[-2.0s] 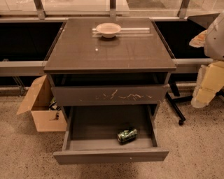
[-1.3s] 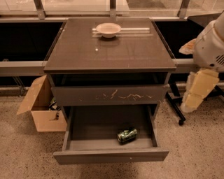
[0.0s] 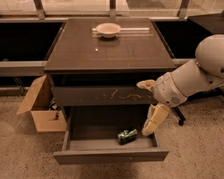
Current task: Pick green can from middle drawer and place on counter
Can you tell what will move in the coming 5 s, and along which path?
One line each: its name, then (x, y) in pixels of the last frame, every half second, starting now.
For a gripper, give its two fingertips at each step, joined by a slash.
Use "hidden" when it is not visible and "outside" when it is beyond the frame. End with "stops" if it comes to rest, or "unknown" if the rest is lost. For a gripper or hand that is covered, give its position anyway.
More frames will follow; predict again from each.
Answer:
robot gripper: (137, 85)/(144, 134) (138, 92)/(148, 139) (138, 100)/(153, 145) (140, 106)/(154, 147) (142, 110)/(154, 148) (139, 112)/(151, 149) (135, 113)/(148, 148) (132, 113)/(145, 145) (130, 112)/(141, 143) (129, 114)/(138, 143) (127, 116)/(135, 143)

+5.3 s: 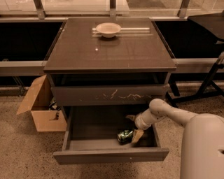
green can: (127, 135) (126, 132) (126, 132) (132, 130) (138, 129) (141, 128) (141, 125) (141, 119) (141, 113) (144, 92) (142, 74)
robot gripper: (126, 117)/(133, 143) (126, 122)/(129, 139) (126, 125)/(128, 138) (131, 122)/(135, 137) (136, 121)/(141, 137) (140, 120)/(144, 136) (139, 116)/(144, 133) (139, 109)/(144, 128) (138, 102)/(144, 122) (141, 82)/(146, 102) (141, 64)/(145, 83)

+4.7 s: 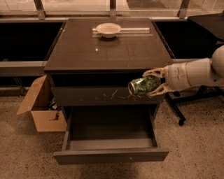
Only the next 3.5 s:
green can: (145, 86) (141, 68) (137, 53) (132, 43) (128, 39) (127, 39) (127, 46) (128, 43)
robot gripper: (143, 75)/(147, 95) (140, 58)/(144, 77) (137, 44)/(139, 63) (133, 34)/(134, 53) (129, 31)/(128, 49) (129, 31)/(127, 48) (131, 27)/(126, 55) (138, 21)/(130, 59)

